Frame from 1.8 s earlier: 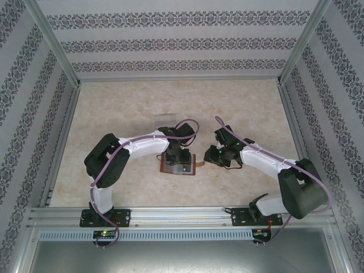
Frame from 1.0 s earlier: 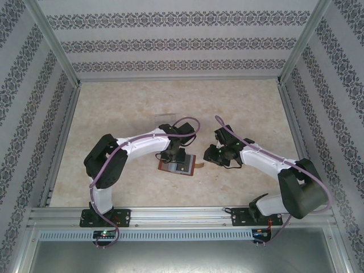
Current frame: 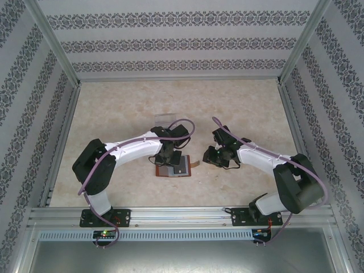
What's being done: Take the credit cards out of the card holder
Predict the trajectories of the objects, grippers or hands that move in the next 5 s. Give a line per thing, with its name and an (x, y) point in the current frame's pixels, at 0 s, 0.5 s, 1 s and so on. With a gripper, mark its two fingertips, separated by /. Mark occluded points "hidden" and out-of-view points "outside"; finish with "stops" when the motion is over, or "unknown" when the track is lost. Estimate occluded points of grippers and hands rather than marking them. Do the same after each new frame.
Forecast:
robot's left gripper: (173, 165)/(173, 165) (166, 165)/(170, 165) (161, 167)/(165, 168) (158, 164)/(162, 165) (171, 159)/(174, 160) (184, 159)/(186, 159) (180, 162)/(183, 161) stops
robot's right gripper: (205, 161)/(210, 162) (202, 159)/(207, 161) (196, 157)/(202, 159) (196, 161)/(199, 162) (201, 163)/(202, 163) (204, 164)/(208, 165) (200, 158)/(205, 160) (192, 161)/(196, 162) (189, 162)/(193, 163) (188, 161)/(192, 162) (187, 161)/(190, 162)

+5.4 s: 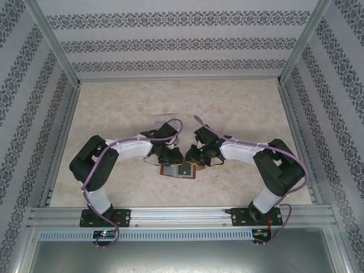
black credit card: (185, 166) (185, 166) (185, 166) (185, 166) (183, 166) (181, 166) (181, 166) (180, 166) (180, 166) (180, 165) (175, 165)
robot's left gripper: (181, 164)/(184, 164) (181, 163)/(182, 163) (181, 163)/(183, 162) (182, 164)/(184, 164) (181, 164)/(183, 163) (177, 164)/(181, 163) (175, 164)/(180, 163) (176, 165)/(180, 163) (177, 164)/(178, 163) (177, 162)/(178, 162) (172, 161)/(173, 161)

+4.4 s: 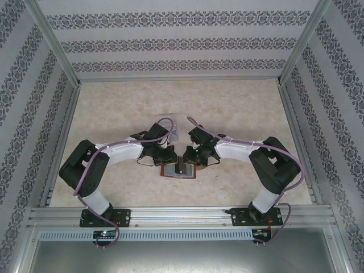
black credit card: (180, 165) (176, 165) (173, 166) (173, 166) (173, 166) (173, 165) (172, 161) (167, 158) (165, 151) (166, 135) (164, 124)
robot's left gripper: (178, 162)/(178, 162) (173, 162)/(173, 162) (171, 161)/(171, 161) (173, 164)/(175, 163) (174, 165)/(175, 164) (175, 165)/(175, 165) (174, 159)/(174, 159) (169, 157)/(169, 157) (165, 154)/(165, 154) (169, 137)/(169, 137) (165, 125)/(165, 125)
robot's right gripper: (185, 162)/(188, 163) (186, 162)/(189, 163) (186, 162)/(189, 163) (186, 162)/(189, 163) (186, 162)/(189, 163) (192, 163)/(196, 164) (192, 161)/(197, 161) (195, 159)/(200, 160) (201, 155)/(206, 156) (204, 153)/(209, 154) (205, 154)/(210, 155)

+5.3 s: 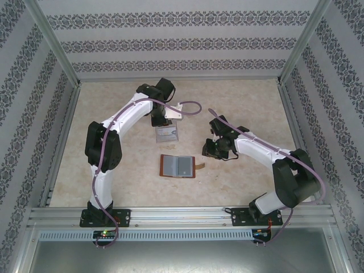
robot's left gripper: (165, 123)/(165, 123) (167, 123)/(167, 123) (167, 125)/(167, 125) (167, 122)/(167, 124) (167, 116)/(167, 120) (167, 113)/(168, 118) (168, 114)/(169, 119) (168, 115)/(169, 121) (168, 111)/(170, 115) (163, 111)/(165, 113) (170, 122)/(172, 122)
robot's right gripper: (205, 155)/(209, 156) (204, 155)/(208, 156) (203, 155)/(208, 156) (203, 155)/(208, 156) (203, 155)/(208, 156) (203, 155)/(208, 156) (203, 155)/(208, 156) (203, 155)/(208, 156) (203, 154)/(207, 155) (200, 154)/(204, 155) (193, 156)/(197, 157)

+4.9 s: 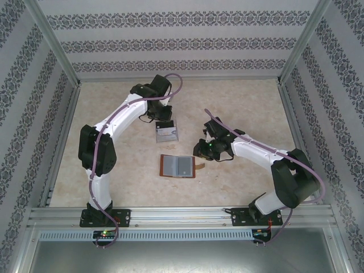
robot's left gripper: (167, 118)/(170, 119) (180, 152)/(183, 152) (188, 168)/(191, 168) (185, 171)/(187, 171) (183, 172)/(184, 172) (182, 173)/(183, 173) (182, 172)/(183, 172) (175, 161)/(179, 161) (159, 153)/(162, 153) stops
robot's right gripper: (195, 155)/(199, 157) (193, 158)/(197, 159) (196, 158)/(200, 160) (193, 159)/(197, 160) (189, 162)/(193, 163) (187, 162)/(191, 164) (185, 162)/(189, 164) (181, 161)/(185, 162) (172, 161)/(177, 163) (167, 162)/(171, 164) (165, 161)/(172, 164)

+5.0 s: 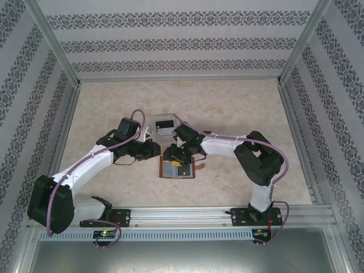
robot's left gripper: (162, 154)/(164, 153) (161, 154)/(164, 153) (165, 158)/(168, 157) (174, 162)/(177, 161) (179, 164)/(183, 163) stops
robot's right gripper: (165, 161)/(172, 164) (163, 160)/(171, 163) (170, 155)/(177, 158) (183, 158)/(190, 161) (187, 159)/(193, 162) (187, 159)/(193, 162) (187, 159)/(193, 162) (185, 160)/(191, 162) stops

